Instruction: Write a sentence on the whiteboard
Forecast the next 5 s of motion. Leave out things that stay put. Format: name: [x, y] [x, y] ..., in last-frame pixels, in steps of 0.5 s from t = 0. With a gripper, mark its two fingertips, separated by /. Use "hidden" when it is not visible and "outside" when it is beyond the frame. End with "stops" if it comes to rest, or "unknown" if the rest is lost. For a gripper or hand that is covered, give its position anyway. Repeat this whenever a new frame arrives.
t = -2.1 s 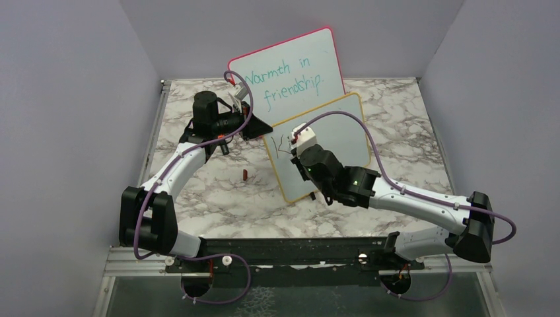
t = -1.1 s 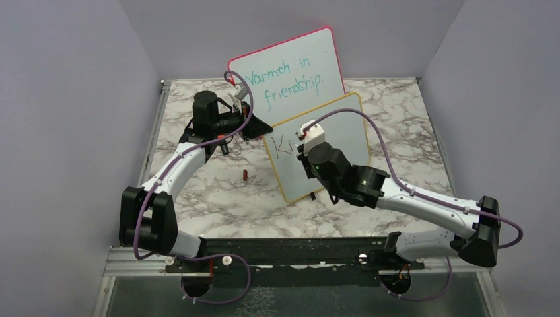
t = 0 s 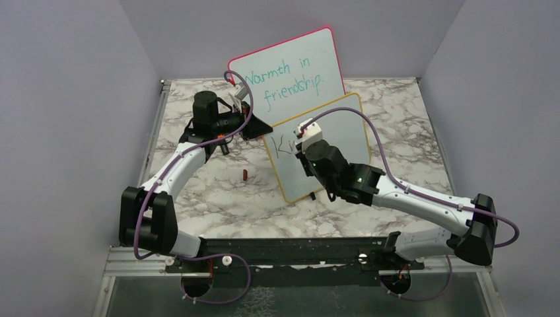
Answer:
white marker pen: [300, 151] [300, 153] [301, 154] [301, 153] [300, 151] [302, 149] [304, 151] [305, 151] [307, 151] [313, 149] [314, 147]
robot's right gripper: [302, 153]/[305, 151] [304, 158]/[306, 156] [303, 158]/[306, 156] [303, 156]/[305, 155] [302, 152]/[305, 151] [305, 150]/[307, 149] [307, 153]/[309, 152] [308, 156]/[310, 154] [308, 155]/[311, 154] [314, 152]/[317, 151] [313, 148]/[316, 147]

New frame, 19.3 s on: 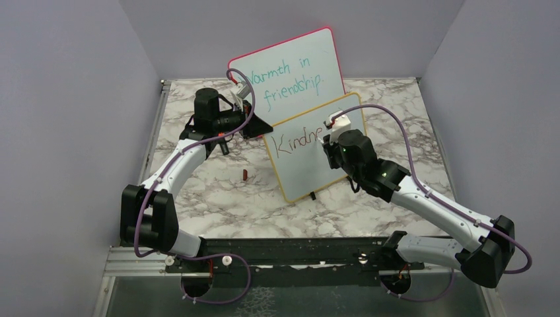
white marker pen: [327, 144] [331, 142] [335, 140] [337, 138] [337, 137] [336, 137] [335, 138] [337, 141] stops
robot's right gripper: [326, 148]/[329, 146] [330, 148]/[333, 147] [333, 144]/[336, 143] [335, 137]/[338, 136] [336, 137]/[339, 136] [334, 137]/[336, 136] [332, 139]/[335, 138] [335, 141]/[337, 141] [337, 143]/[340, 142] [335, 146]/[338, 145] [333, 146]/[336, 145]

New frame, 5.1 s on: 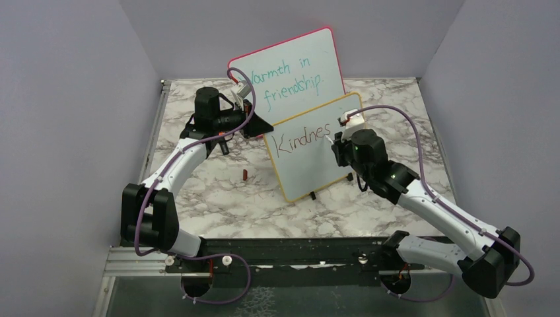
white marker pen: [335, 145] [340, 140] [344, 135] [344, 133] [342, 134] [343, 137] [344, 139] [345, 141] [344, 142] [347, 141] [350, 139]
robot's right gripper: [334, 145]/[336, 144] [343, 138]/[345, 137] [343, 134]/[346, 133] [341, 134]/[344, 133] [338, 134]/[341, 133] [338, 137]/[341, 137] [341, 139]/[344, 138] [342, 141]/[345, 141] [340, 142]/[343, 141] [339, 143]/[342, 142] [348, 139]/[350, 139]

